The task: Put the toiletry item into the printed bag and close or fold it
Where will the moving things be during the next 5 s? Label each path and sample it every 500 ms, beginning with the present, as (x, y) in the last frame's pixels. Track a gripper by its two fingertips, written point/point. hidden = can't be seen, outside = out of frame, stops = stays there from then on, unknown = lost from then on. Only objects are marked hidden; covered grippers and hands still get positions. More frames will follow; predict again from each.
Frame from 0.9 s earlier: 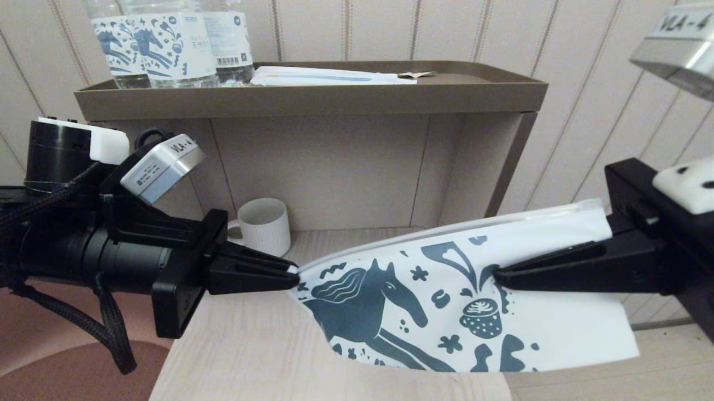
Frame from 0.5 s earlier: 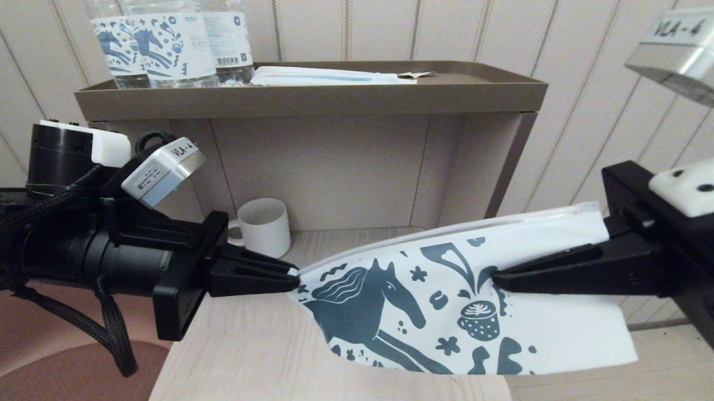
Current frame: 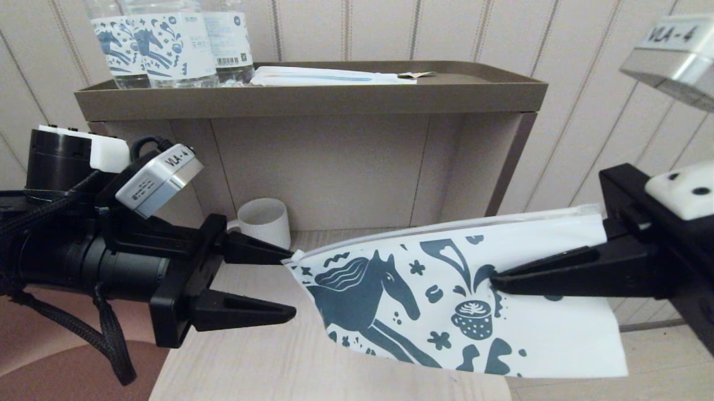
white zip bag with blue horse print: (469, 297) (435, 298) (395, 310) (371, 308) (361, 308) (352, 308) (348, 315) (351, 323) stops
robot's left gripper: (301, 258)/(296, 309) (248, 212)/(246, 270) (202, 211)/(194, 290) (181, 243)/(167, 343) (176, 248)/(158, 359) (169, 256)/(147, 379) (164, 261)/(138, 393) (148, 301)/(128, 389) outside outside outside
robot's right gripper: (490, 288)/(489, 284) (450, 292)/(450, 289) (401, 309)/(401, 306) (391, 302)/(392, 299) (380, 312)/(384, 302) (375, 319)/(394, 285) (408, 303)/(436, 261) (452, 316)/(468, 282) (585, 338)/(585, 335) outside outside

